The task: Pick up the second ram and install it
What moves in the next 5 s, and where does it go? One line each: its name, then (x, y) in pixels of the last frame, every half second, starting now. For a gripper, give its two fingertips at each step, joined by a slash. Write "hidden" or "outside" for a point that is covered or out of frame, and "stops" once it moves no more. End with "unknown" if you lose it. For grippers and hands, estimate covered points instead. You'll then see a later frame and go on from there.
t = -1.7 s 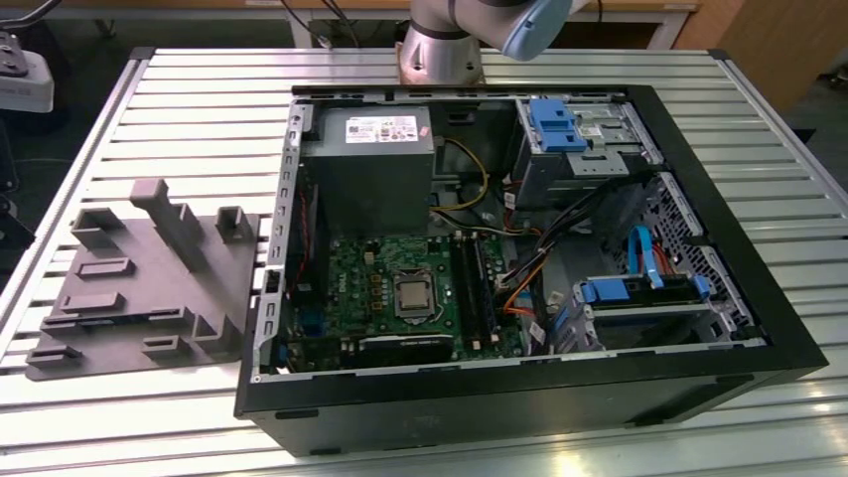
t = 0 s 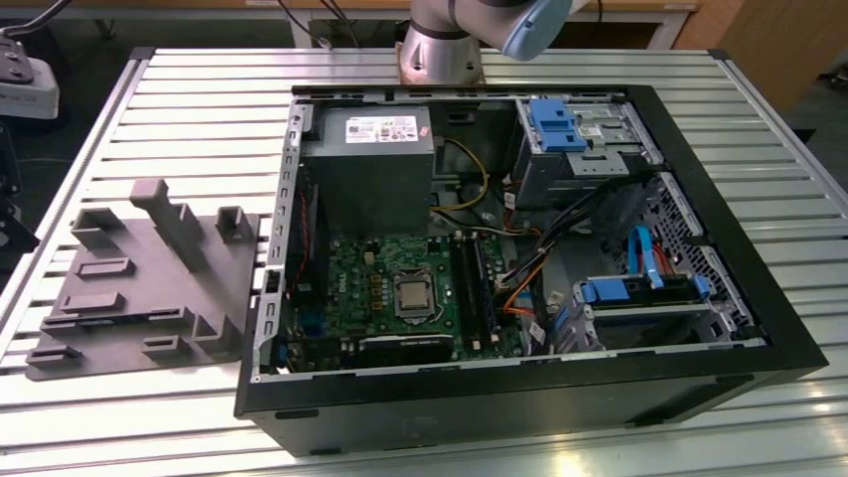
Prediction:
gripper: (26, 255)/(26, 256) (27, 256)/(27, 256) (28, 257)/(28, 257) (30, 258)/(30, 259) (32, 259)/(32, 260) (34, 261)/(33, 261) (35, 262)/(35, 263) (37, 263)/(37, 264) stops

